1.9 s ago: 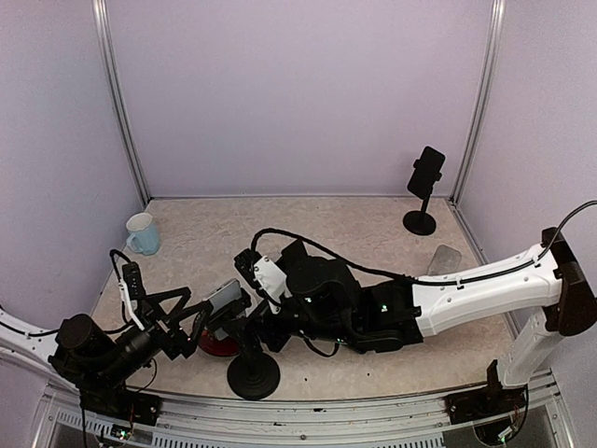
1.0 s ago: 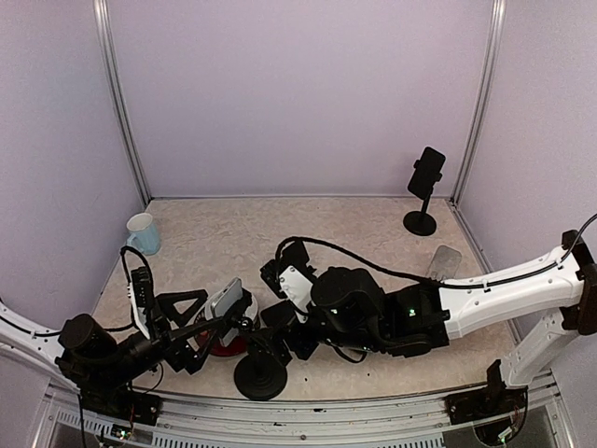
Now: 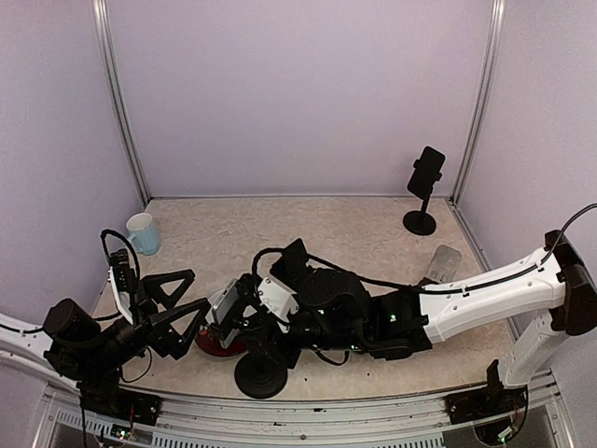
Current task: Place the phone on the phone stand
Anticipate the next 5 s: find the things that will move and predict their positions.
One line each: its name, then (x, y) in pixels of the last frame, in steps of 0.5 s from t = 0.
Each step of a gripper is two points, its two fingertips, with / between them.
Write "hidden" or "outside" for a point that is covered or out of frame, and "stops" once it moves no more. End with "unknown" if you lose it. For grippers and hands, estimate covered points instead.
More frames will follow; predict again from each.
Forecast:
black round-base clamp stand: (250, 353) (262, 366) (273, 378) (276, 381) (281, 386) stops
silver-edged phone: (225, 309) (235, 326) (244, 342) (247, 346) (251, 352) stops
robot's left gripper: (193, 272)/(207, 300) (199, 275)/(210, 313) (233, 289)/(235, 342) (246, 301)/(245, 353) (251, 309)/(248, 359) (255, 315)/(252, 364) (256, 315)/(252, 366) (260, 322)/(258, 371) (252, 320)/(249, 361) (258, 327)/(255, 364) (253, 316)/(256, 351)
robot's right gripper: (240, 338)/(249, 323) (257, 336)/(260, 327) (268, 360)/(268, 349) (270, 362)/(270, 350) (276, 368)/(275, 356) (280, 371)/(279, 360) (280, 371)/(279, 359) (278, 370)/(277, 359) (276, 371)/(275, 359) (279, 376)/(277, 365) (267, 373)/(263, 321)

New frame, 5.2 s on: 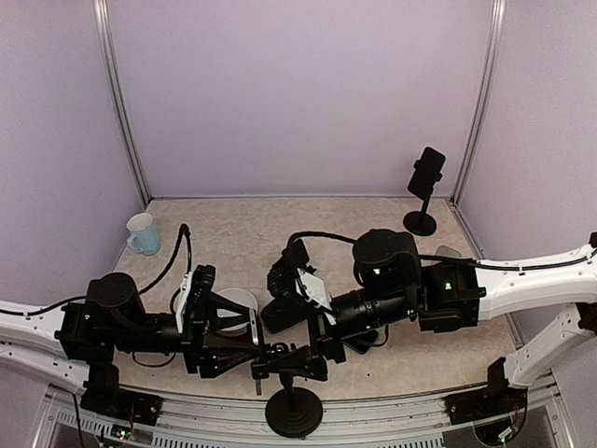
black round-base clamp stand: (285, 387) (252, 334) (214, 273) (171, 239) (141, 245) (148, 264) (144, 267) (138, 266) (139, 264) (141, 263) (134, 265)
silver-edged phone: (256, 351) (222, 296) (181, 233) (141, 200) (120, 209) (129, 231) (127, 236) (122, 236) (123, 235) (125, 236) (117, 239)
robot's left gripper: (255, 314)/(259, 347) (253, 283)/(269, 313) (186, 182)/(214, 198) (110, 169)/(144, 166) (96, 184)/(126, 175) (107, 219)/(134, 210) (97, 223)/(123, 210) (94, 224)/(120, 210) (92, 221)/(117, 207) (97, 226)/(123, 211) (91, 226)/(116, 210)
robot's right gripper: (266, 367)/(266, 312) (303, 294)/(325, 256) (309, 288)/(333, 255) (300, 297)/(325, 264) (319, 277)/(348, 249) (342, 276)/(371, 253) (339, 279)/(368, 256) (337, 284)/(365, 261) (339, 290)/(366, 267) stops

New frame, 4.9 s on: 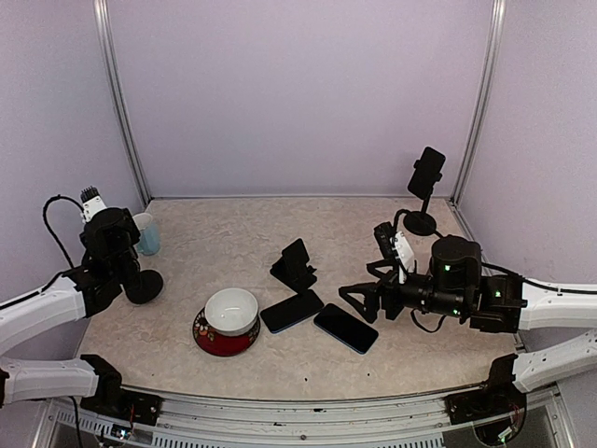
black round-base clamp stand: (133, 264) (135, 266) (135, 268) (135, 269) (135, 269) (135, 269) (134, 270) (131, 271) (127, 274) (122, 276) (122, 276)
robot's left gripper: (91, 227)/(117, 212) (94, 229)/(120, 214) (91, 230)/(124, 205) (95, 220)/(130, 194) (134, 221)/(173, 207) (172, 239)/(214, 237) (177, 250)/(217, 250) (175, 256)/(215, 257) (170, 258)/(208, 257) (170, 261)/(208, 260) (169, 265)/(206, 264)
robot's right gripper: (341, 291)/(368, 268) (341, 292)/(368, 270) (339, 295)/(366, 272) (329, 298)/(355, 275) (323, 307)/(350, 285) (321, 319)/(348, 296) (321, 320)/(348, 297) (321, 314)/(349, 292) (321, 316)/(348, 295) (322, 326)/(348, 304) (325, 343)/(349, 322)

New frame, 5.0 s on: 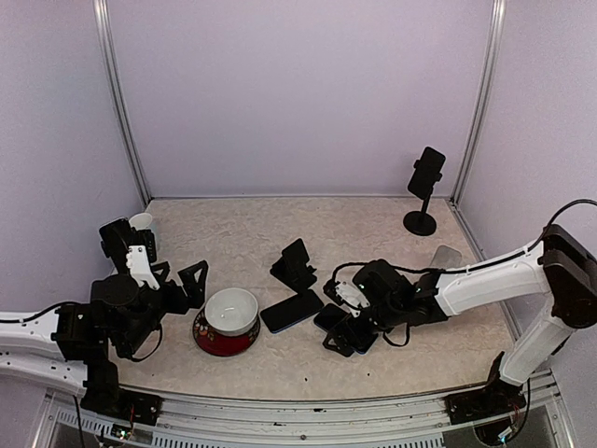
robot's left gripper: (169, 265)/(206, 264) (169, 269)/(205, 267) (169, 271)/(204, 270) (169, 273)/(205, 272) (172, 277)/(208, 276) stops
robot's right gripper: (325, 344)/(350, 323) (329, 339)/(355, 318) (327, 337)/(353, 317) (326, 335)/(348, 318) (324, 335)/(345, 318) (318, 334)/(337, 319) (316, 335)/(337, 318) (316, 336)/(339, 317) stops

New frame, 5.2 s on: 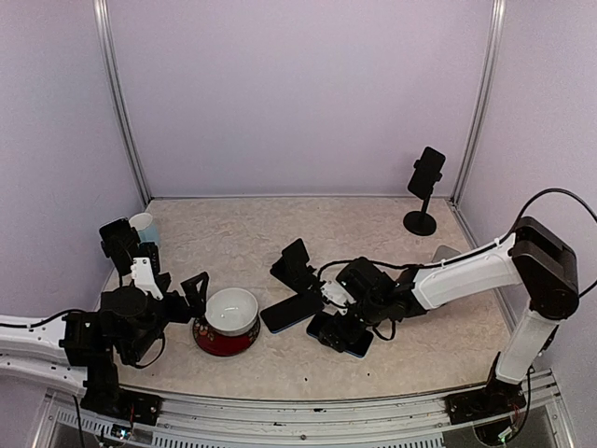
black folding phone stand: (294, 266) (294, 266) (293, 267) (280, 269) (268, 268) (265, 267) (273, 265) (320, 250) (341, 245) (342, 248) (344, 249)
robot's left gripper: (170, 276)/(206, 275) (176, 271)/(213, 271) (170, 268)/(206, 266) (173, 269)/(209, 267) (172, 266)/(209, 264) (178, 268)/(215, 267) (180, 269)/(216, 267) (181, 271)/(217, 270) (175, 275)/(208, 272) (175, 277)/(208, 275) (178, 279)/(211, 277)
robot's right gripper: (320, 341)/(344, 315) (310, 275)/(338, 258) (287, 272)/(310, 262) (260, 267)/(279, 258) (234, 255)/(254, 248) (253, 263)/(274, 252) (262, 261)/(282, 249) (315, 235)/(340, 227) (331, 234)/(356, 234) (331, 239)/(365, 241) (371, 221)/(409, 227)

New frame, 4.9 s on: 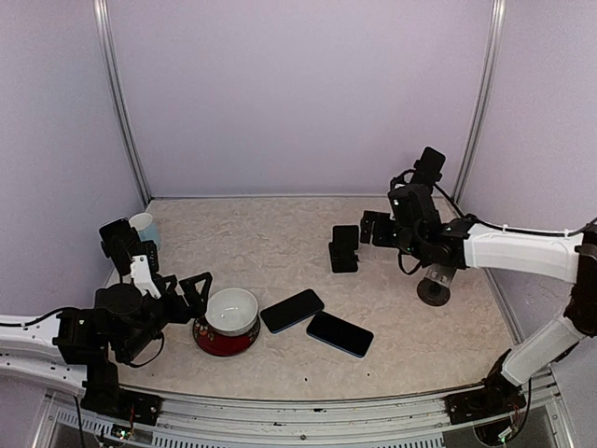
grey metal stand with round base: (438, 276) (438, 276) (438, 276) (438, 276) (437, 275) (438, 275) (435, 275) (428, 274) (421, 274) (410, 268) (390, 256)
robot's left gripper: (176, 278)/(210, 276) (182, 280)/(216, 279) (179, 278)/(212, 276) (178, 279)/(211, 277) (179, 280)/(212, 278) (182, 283)/(217, 282) (189, 285)/(224, 285) (189, 285)/(224, 285) (190, 286)/(225, 287) (188, 285)/(223, 285) (187, 284)/(221, 283)
robot's right gripper: (362, 222)/(399, 227) (421, 239)/(458, 251) (439, 249)/(474, 263) (427, 251)/(462, 262) (429, 252)/(464, 263) (432, 257)/(459, 265) (434, 256)/(458, 263) (421, 257)/(446, 262) (412, 258)/(437, 261) (407, 257)/(433, 260) (361, 227)/(390, 226)

